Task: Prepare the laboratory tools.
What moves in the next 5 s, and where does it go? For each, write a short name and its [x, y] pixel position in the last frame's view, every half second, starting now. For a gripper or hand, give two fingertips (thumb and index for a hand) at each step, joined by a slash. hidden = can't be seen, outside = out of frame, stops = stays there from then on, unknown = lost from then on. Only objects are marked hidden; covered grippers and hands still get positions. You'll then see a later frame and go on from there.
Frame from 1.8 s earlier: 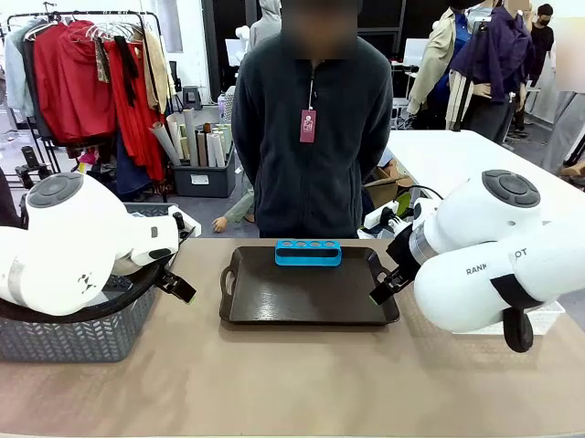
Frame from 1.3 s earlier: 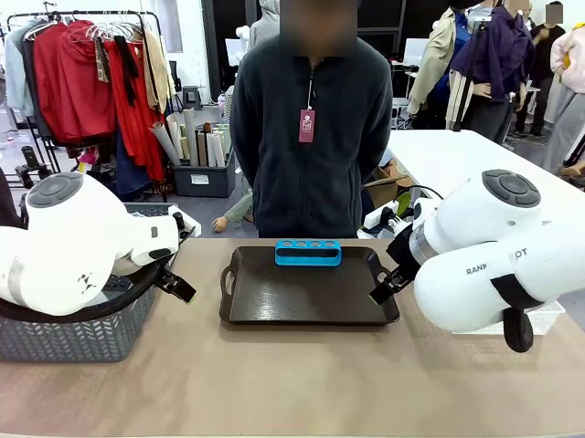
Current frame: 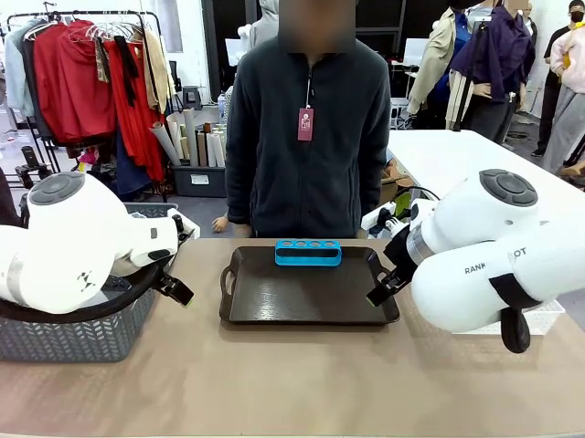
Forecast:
hand on the left: [250, 245]/[243, 255] outside outside outside outside outside outside outside outside outside [269, 251]/[263, 262]
robot's left gripper: [187, 303]/[159, 284] [192, 298]/[165, 282] [188, 273]/[164, 261] [186, 247]/[164, 234] [187, 254]/[165, 241] [198, 217]/[177, 206] [194, 162]/[175, 152] [173, 140]/[155, 129] [172, 137]/[154, 125] [170, 130]/[152, 118] [171, 131]/[153, 118]
robot's right gripper: [390, 272]/[362, 292] [372, 273]/[343, 291] [378, 251]/[351, 265] [391, 227]/[365, 240] [389, 230]/[363, 244] [384, 201]/[359, 214] [400, 138]/[377, 150] [434, 109]/[413, 120] [480, 99]/[461, 110] [490, 103]/[471, 113] [491, 102]/[472, 112]

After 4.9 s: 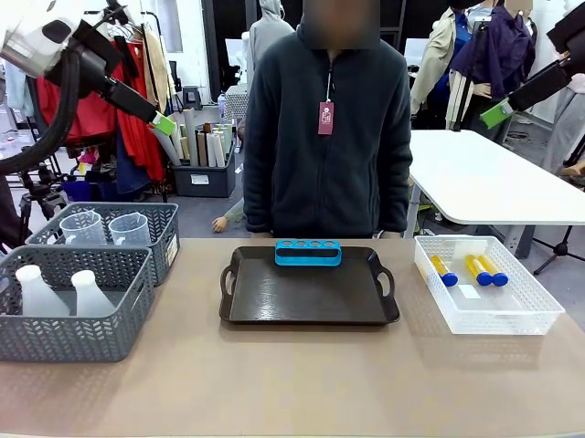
yellow test tube with blue cap: [443, 271] [443, 271] [452, 262] [460, 253] [408, 178] [355, 105] hidden hidden hidden [326, 117] [328, 161]
hand on the right: [378, 245]/[387, 255] [393, 197]/[400, 208] [422, 221]/[434, 227] [450, 245]/[468, 246] [405, 174]/[415, 167] [354, 99]/[356, 83] outside outside outside [330, 101]/[326, 87] [331, 148]/[327, 135]
robot's left gripper: [171, 131]/[153, 118] [171, 131]/[153, 118] [150, 162]/[131, 150] [95, 218]/[72, 206] [84, 234]/[58, 222] [83, 236]/[57, 224] [57, 269]/[20, 260] [46, 274]/[4, 268] [53, 278]/[12, 273] [47, 283]/[6, 278] [37, 285]/[16, 281]

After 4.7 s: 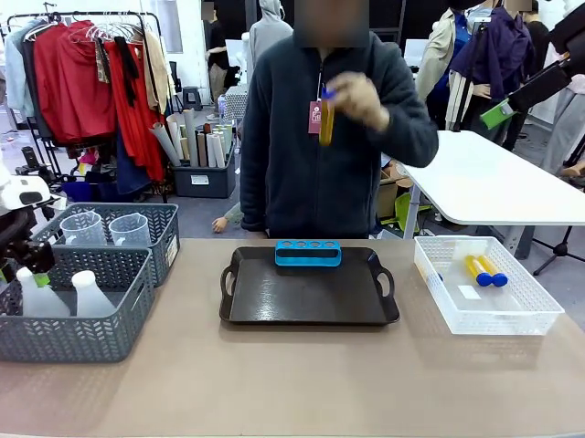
translucent conical flask: [42, 300] [42, 300] [41, 285] [42, 242] [58, 184] [64, 164] [107, 161] [206, 162] [285, 194] [319, 218] [315, 219]
yellow test tube with blue cap: [326, 117] [329, 190] [330, 237] [331, 243] stops
yellow test tube with blue cap: [478, 270] [478, 270] [478, 270] [478, 270] [478, 270] [476, 271] [463, 251] [413, 175] [353, 83] [335, 34] [330, 2]
hand on the right: [330, 101]/[326, 87] [332, 179]/[327, 167] [335, 222]/[336, 220] [352, 218]/[364, 232] [407, 225]/[419, 232] [448, 252]/[464, 255] [456, 251]/[475, 254] [408, 170]/[422, 166] [356, 82]/[354, 69] [347, 33]/[330, 24] outside
hand on the left: [264, 250]/[258, 261] [267, 248]/[261, 259] [272, 246]/[266, 257] [280, 245]/[273, 257] [280, 247]/[274, 258] [278, 246]/[272, 257] [274, 246]/[267, 257] [270, 247]/[263, 258] [268, 249]/[261, 260] [266, 249]/[260, 260] outside
robot's left gripper: [42, 284]/[9, 279] [36, 285]/[18, 282] [38, 276]/[21, 273] [34, 220]/[15, 216] [52, 148]/[35, 146] [54, 139]/[38, 136] [83, 133]/[68, 129] [200, 133]/[188, 126] [290, 176]/[282, 166] [316, 203]/[310, 192] [313, 202]/[307, 191]

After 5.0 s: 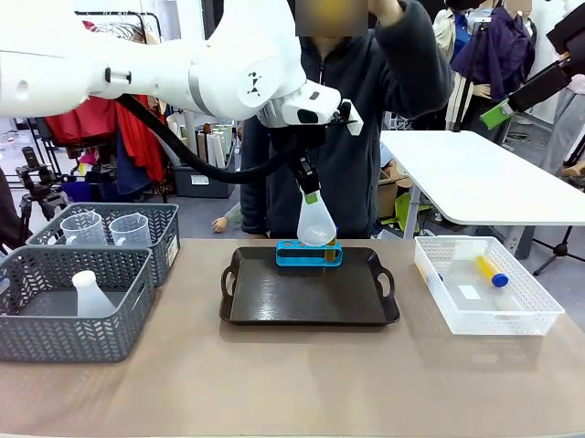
translucent conical flask: [315, 219] [338, 242] [339, 259] [340, 275] [342, 283] stops
yellow test tube with blue cap: [330, 2] hidden hidden hidden hidden [313, 16] [313, 85] [314, 199] [316, 243] stops
hand on the right: outside outside outside outside outside [327, 11]/[314, 1] [324, 80]/[313, 68] [317, 195]/[312, 181] [320, 232]/[313, 224] [337, 197]/[348, 204] [411, 211]/[420, 218]
hand on the left: outside outside outside outside outside outside outside [265, 246]/[259, 257] [268, 244]/[261, 255] [275, 243]/[269, 255] [277, 245]/[271, 256]
robot's left gripper: [313, 202]/[307, 191] [335, 226]/[332, 215] [347, 252]/[345, 241] [342, 266]/[340, 255] [342, 267]/[339, 254] [339, 255]/[334, 231] [312, 227]/[303, 203] [246, 201]/[232, 179] [186, 200]/[163, 182] [186, 201]/[161, 184] [168, 217]/[140, 205]

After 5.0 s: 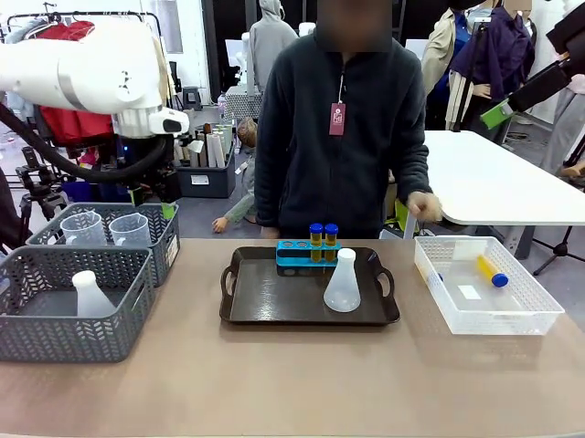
clear plastic measuring cup: [131, 237] [131, 237] [130, 237] [129, 237] [130, 237] [134, 224] [138, 208] [151, 174] [181, 137] [205, 137] [210, 142]
yellow test tube with blue cap: [429, 272] [437, 271] [410, 201] [375, 125] [331, 41] hidden hidden hidden hidden hidden [318, 69]
hand on the right: [411, 211]/[420, 218] [433, 268]/[452, 280] [405, 190]/[421, 200] [374, 110]/[382, 115] [337, 31]/[333, 23] outside outside outside outside outside [328, 58]/[315, 44]
hand on the left: [277, 245]/[271, 256] [274, 243]/[268, 255] [270, 246]/[263, 257] [267, 247]/[261, 258] outside outside outside outside outside outside [264, 250]/[258, 261]
robot's left gripper: [168, 217]/[140, 205] [160, 230]/[131, 222] [147, 243]/[114, 238] [140, 254]/[107, 250] [139, 256]/[115, 253] [128, 251]/[121, 250] [126, 235]/[121, 234] [128, 179]/[123, 178] [159, 142]/[155, 140] [185, 145]/[181, 143] [190, 154]/[186, 152]

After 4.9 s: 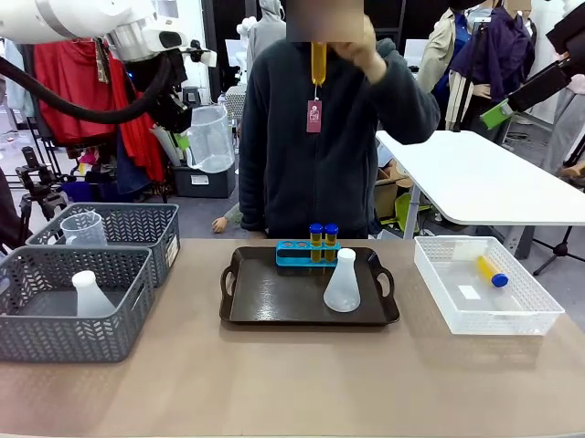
clear plastic measuring cup: [209, 140] [213, 150] [217, 160] [222, 167] [233, 163] [244, 159] [274, 172] [299, 200] [300, 232] [292, 255] [286, 264]
yellow test tube with blue cap: [319, 56] [313, 122] [307, 188] [302, 241] stops
yellow test tube with blue cap: [492, 271] [492, 271] [492, 271] [492, 271] [492, 271] [492, 271] [492, 271] [484, 270] [474, 247] [403, 177] [356, 101]
hand on the right: [329, 45]/[316, 30] [322, 110]/[310, 100] [314, 176]/[305, 170] [318, 228]/[311, 226] [366, 227]/[367, 227] [415, 226]/[423, 228] [463, 249]/[485, 257] [476, 272]/[498, 279] [468, 251]/[487, 253] [403, 168]/[413, 161] [355, 89]/[358, 74]
hand on the left: [264, 250]/[258, 261] [265, 248]/[259, 259] [267, 247]/[260, 258] [269, 245]/[262, 256] [273, 245]/[266, 256] [276, 245]/[270, 256] [275, 244]/[269, 256] [270, 241]/[264, 253] [268, 243]/[262, 254] outside outside
robot's left gripper: [185, 147]/[181, 146] [226, 190]/[223, 188] [219, 186]/[216, 185] [193, 174]/[189, 172] [192, 174]/[189, 172] [195, 166]/[191, 164] [246, 174]/[243, 172] [272, 203]/[270, 200] [272, 236]/[270, 233] [264, 259]/[262, 256] [257, 269]/[256, 266]

